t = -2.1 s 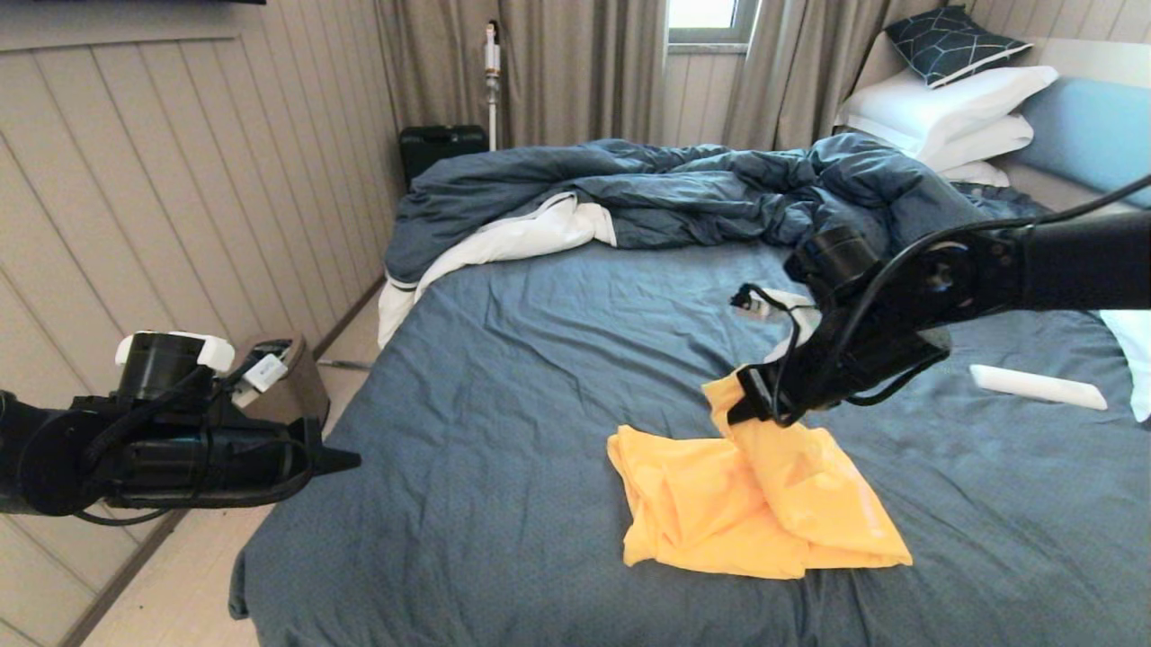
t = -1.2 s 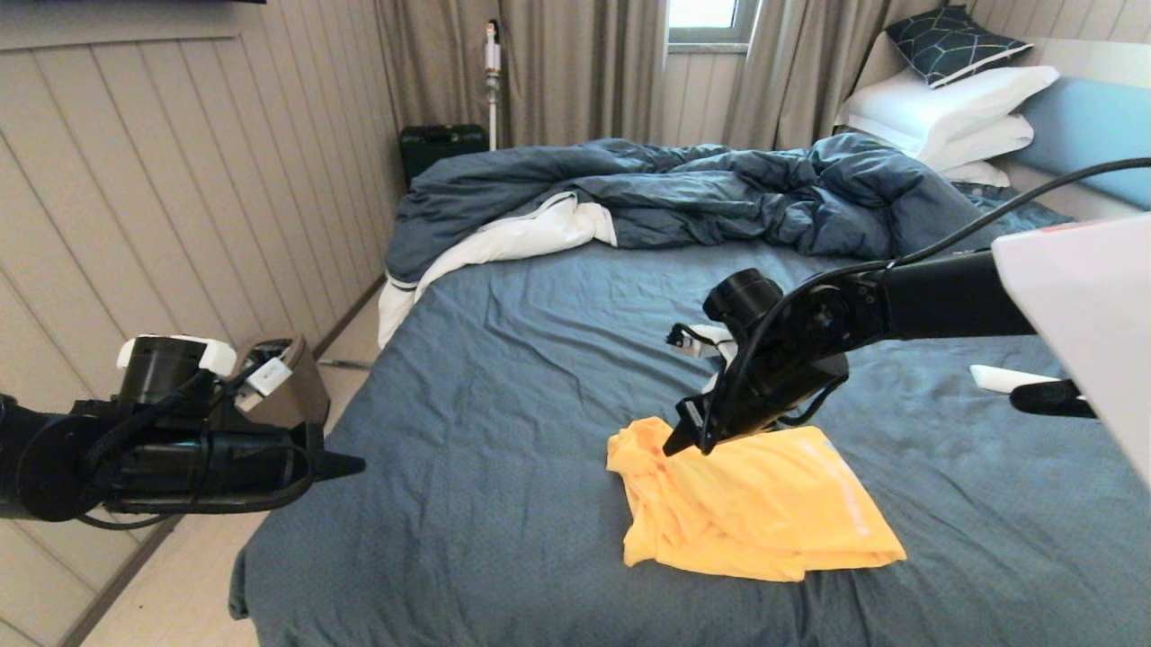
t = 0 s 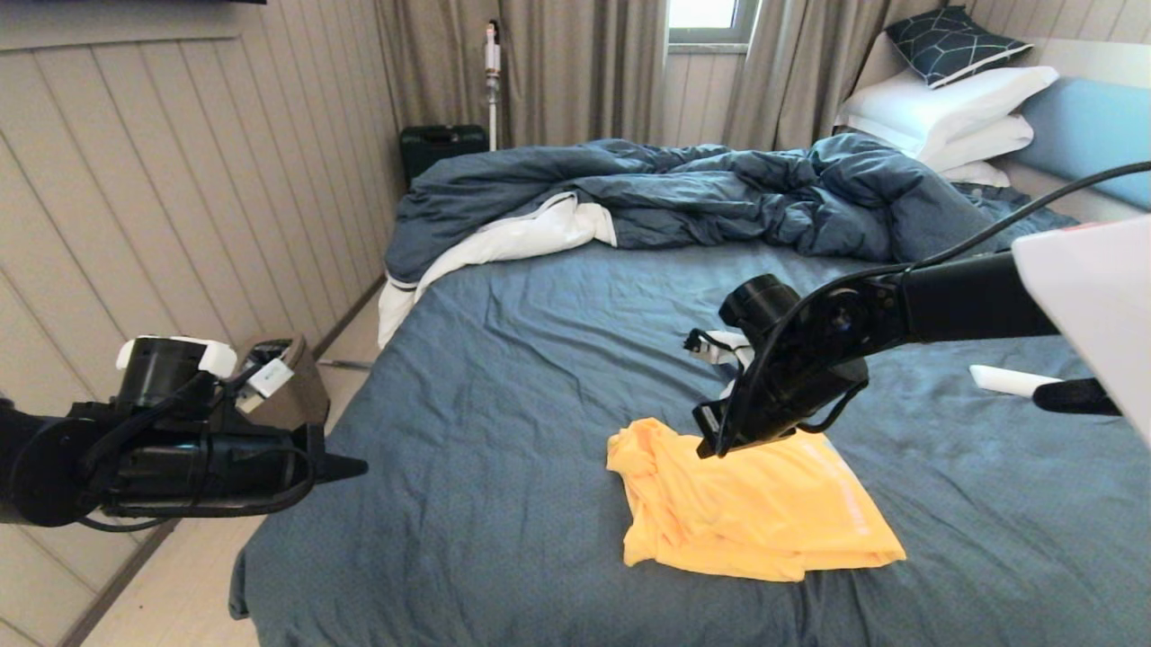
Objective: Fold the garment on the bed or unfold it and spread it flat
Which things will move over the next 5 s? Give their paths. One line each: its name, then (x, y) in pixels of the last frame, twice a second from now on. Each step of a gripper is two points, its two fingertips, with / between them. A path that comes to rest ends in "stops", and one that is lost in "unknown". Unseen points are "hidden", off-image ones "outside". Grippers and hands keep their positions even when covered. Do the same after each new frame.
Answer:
robot's left gripper: (361, 474)/(363, 473) (371, 483)/(372, 483) (371, 484)/(373, 484) (320, 441)/(321, 441) (53, 495)/(55, 495) outside outside outside outside outside outside
robot's right gripper: (704, 455)/(706, 454) (650, 480)/(652, 480) (646, 477)/(648, 476) (779, 413)/(782, 413) (1142, 485)/(1146, 484) outside outside outside outside stops

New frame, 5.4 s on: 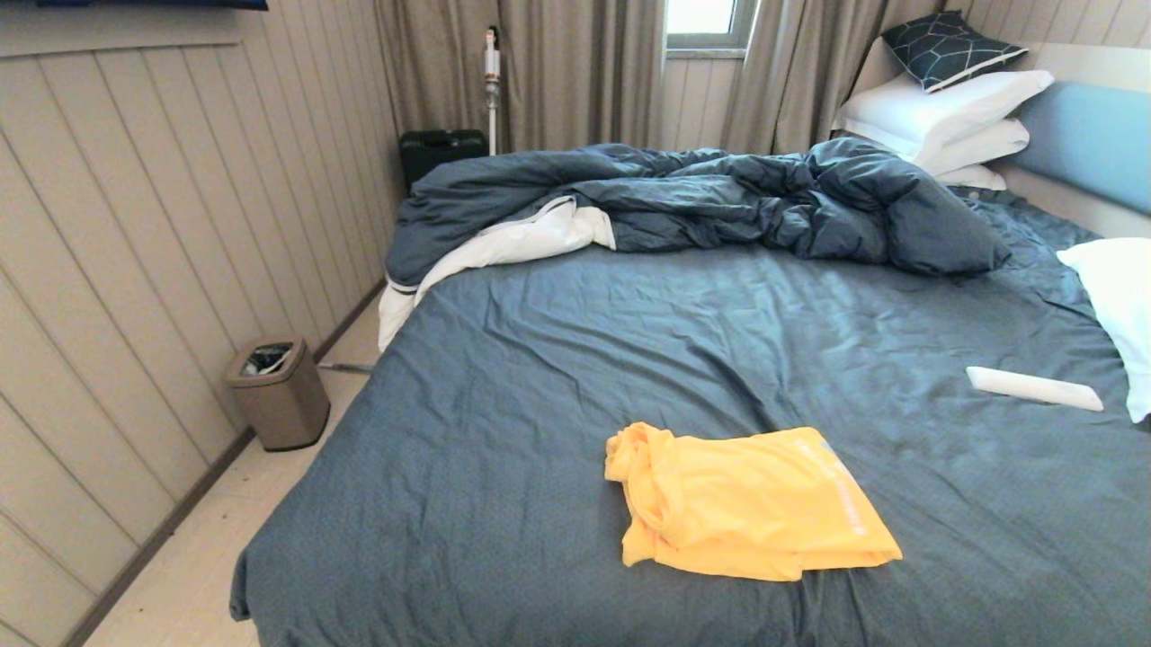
robot's left gripper: outside outside outside outside outside outside outside (200, 461)/(202, 460) (348, 503)/(349, 503) (356, 524)/(357, 524) (359, 532)/(361, 532)
robot's right gripper: outside outside outside outside outside outside outside (940, 381)/(944, 381) (708, 439)/(723, 434) (642, 496)/(695, 465) (621, 509)/(685, 469)

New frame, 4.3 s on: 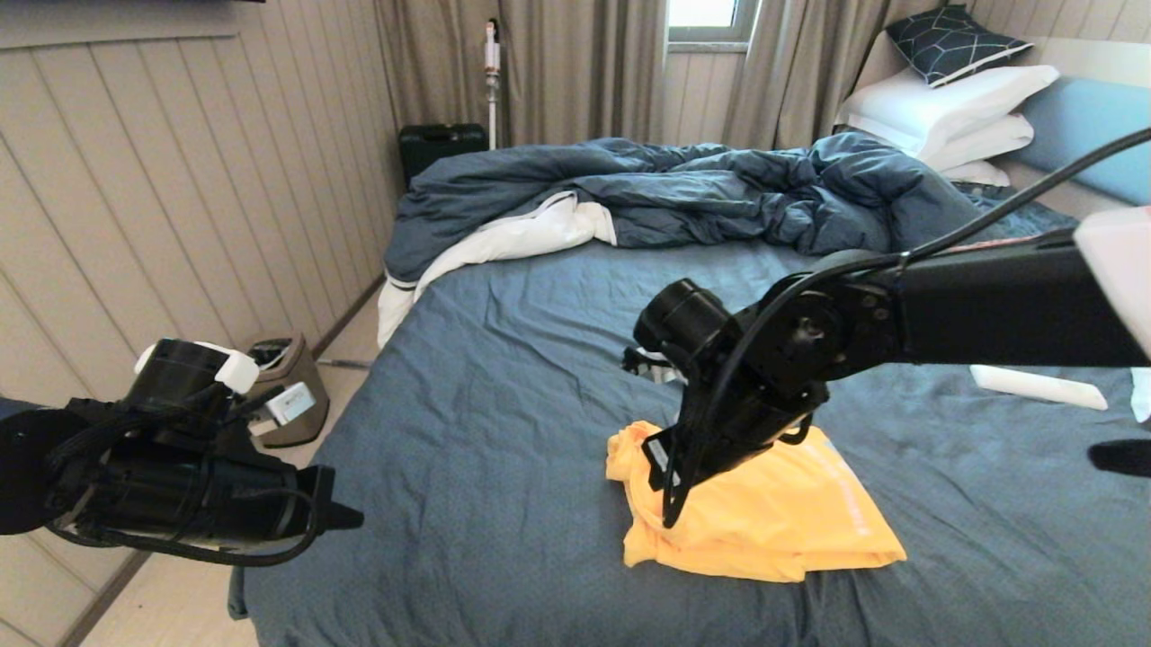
yellow T-shirt: (748, 503) (748, 503) (750, 503) (752, 503) (752, 501) (766, 499) (789, 497) (797, 491) (786, 486) (771, 486) (759, 488)
robot's left gripper: (353, 525)/(355, 525) (357, 531)/(359, 530) (361, 535)/(363, 535) (361, 537)/(363, 536) (362, 537)/(363, 537) (366, 542)/(367, 541) (370, 550)/(372, 549) (384, 544)/(385, 544) (472, 524)/(474, 525) (524, 544)/(526, 544) (567, 584)/(568, 585)
robot's right gripper: (658, 485)/(703, 463) (622, 507)/(684, 469) (625, 508)/(691, 467) (645, 499)/(681, 477) (672, 479)/(676, 477) (766, 430)/(771, 429) (885, 429)/(890, 428) (877, 414)/(882, 413) (810, 381)/(814, 380) (711, 352)/(715, 352) (667, 379)/(672, 378)

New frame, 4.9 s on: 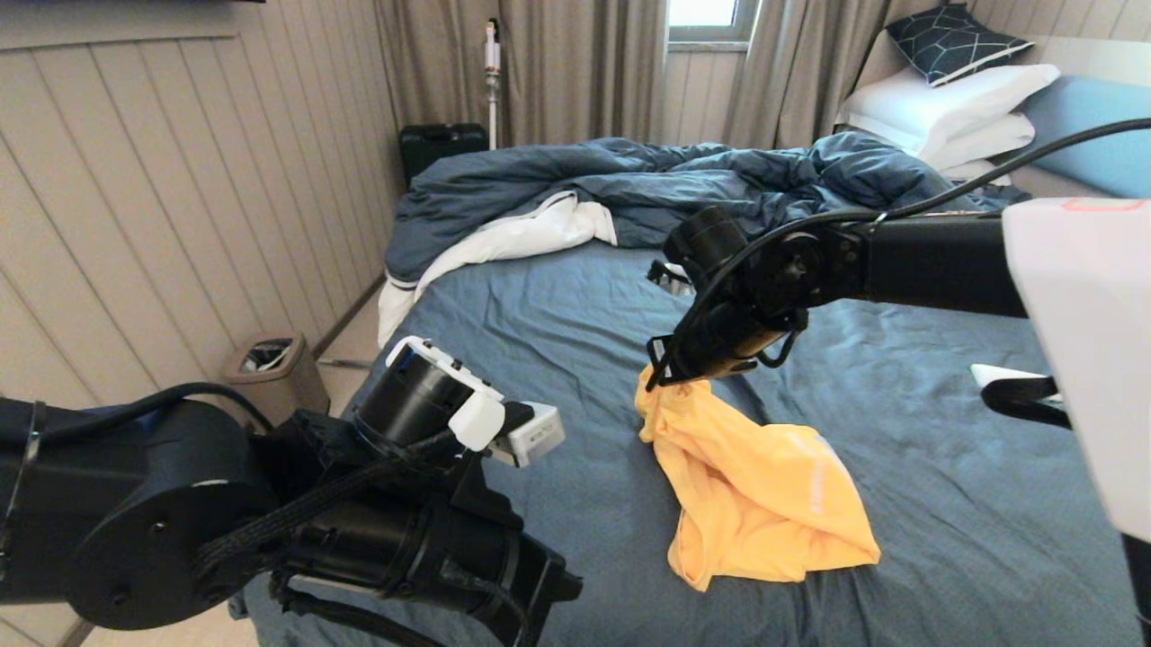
yellow T-shirt: (763, 489) (732, 484) (725, 487) (723, 491) (721, 492) (721, 492) (721, 492) (723, 490) (730, 483) (746, 474) (779, 480)
robot's left gripper: (567, 582)/(569, 584) (569, 577)/(571, 578) (564, 586)/(566, 587) (560, 594)/(561, 595) (540, 591)/(541, 592) stops
robot's right gripper: (672, 376)/(676, 375) (632, 375)/(636, 374) (625, 415)/(629, 414) (608, 435)/(629, 428) (580, 452)/(629, 433) (571, 462)/(632, 436) (586, 463)/(624, 446) (613, 448)/(615, 447) (685, 387)/(687, 386) (835, 367)/(838, 367) (954, 420)/(957, 420)

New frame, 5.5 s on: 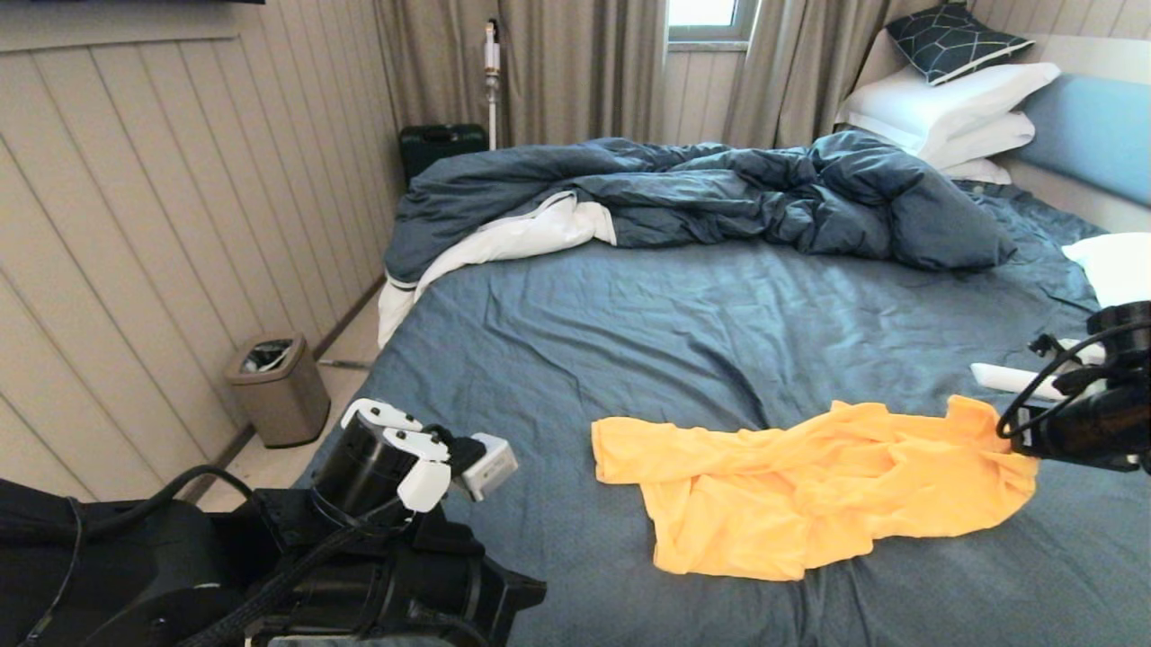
yellow T-shirt: (809, 485) (817, 487) (824, 490) (827, 491) stops
robot's left gripper: (535, 590)/(537, 591) (538, 593)/(540, 594) (537, 595)/(539, 596) (535, 591)/(537, 592) (514, 567)/(516, 568) (521, 537)/(522, 537) (588, 496)/(600, 497) (608, 482)/(662, 482) (595, 480)/(664, 477) (605, 501)/(682, 498) (639, 513)/(723, 520)
robot's right gripper: (1009, 453)/(1012, 454) (1048, 449)/(1050, 449) (1016, 451)/(1070, 461) (1024, 413)/(1069, 422) (937, 441)/(940, 441) (824, 434)/(826, 434) (794, 346)/(797, 347) (811, 312)/(813, 312) stops

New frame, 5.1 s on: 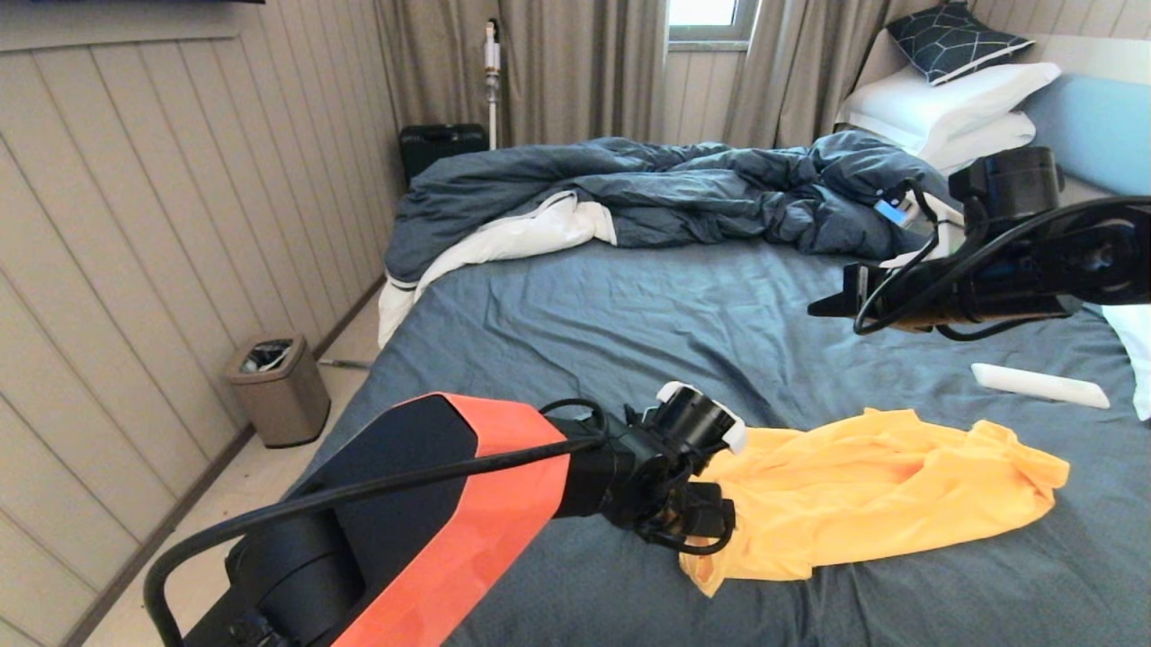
yellow T-shirt: (836, 492) (835, 492) (832, 491) (797, 485) (743, 478) (673, 471) (636, 469) stops
robot's left gripper: (640, 513)/(724, 520) (645, 509)/(696, 512) (654, 487)/(656, 487) (571, 466)/(572, 465) (505, 448)/(506, 448) (414, 438)/(416, 438) (385, 438)/(405, 433) (348, 452)/(406, 441) (381, 448)/(434, 443) (473, 453)/(475, 453) (470, 457)/(490, 464)

